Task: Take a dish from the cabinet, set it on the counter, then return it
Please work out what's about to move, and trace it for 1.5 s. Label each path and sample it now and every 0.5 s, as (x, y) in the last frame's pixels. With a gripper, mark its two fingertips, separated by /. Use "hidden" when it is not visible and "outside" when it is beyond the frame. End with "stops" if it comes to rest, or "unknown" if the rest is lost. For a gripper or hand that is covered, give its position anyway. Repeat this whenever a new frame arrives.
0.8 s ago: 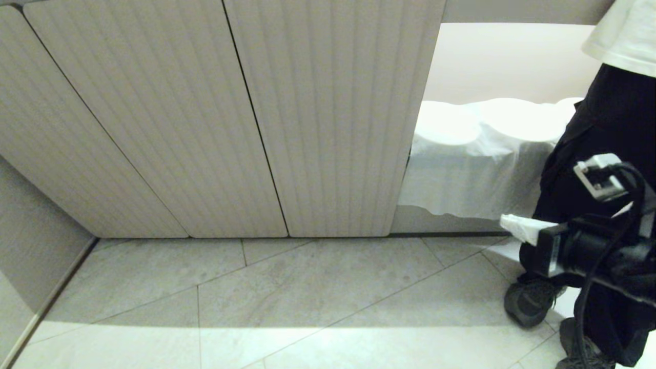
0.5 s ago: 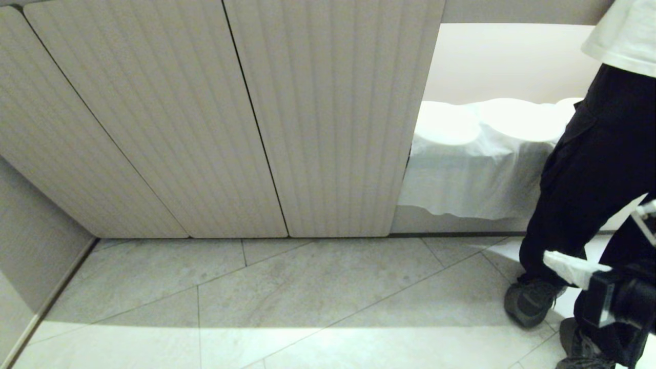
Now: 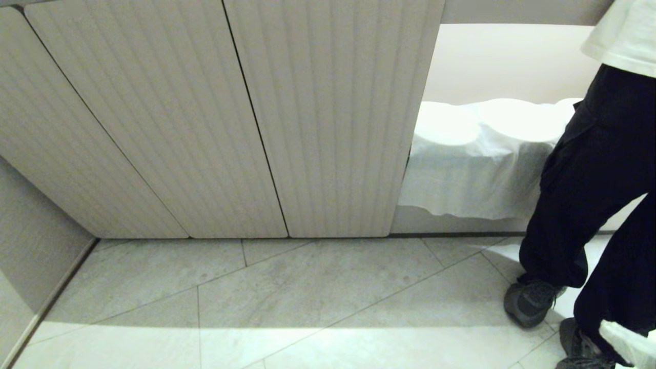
robot's right gripper: (606, 327)/(608, 326) outside outside outside

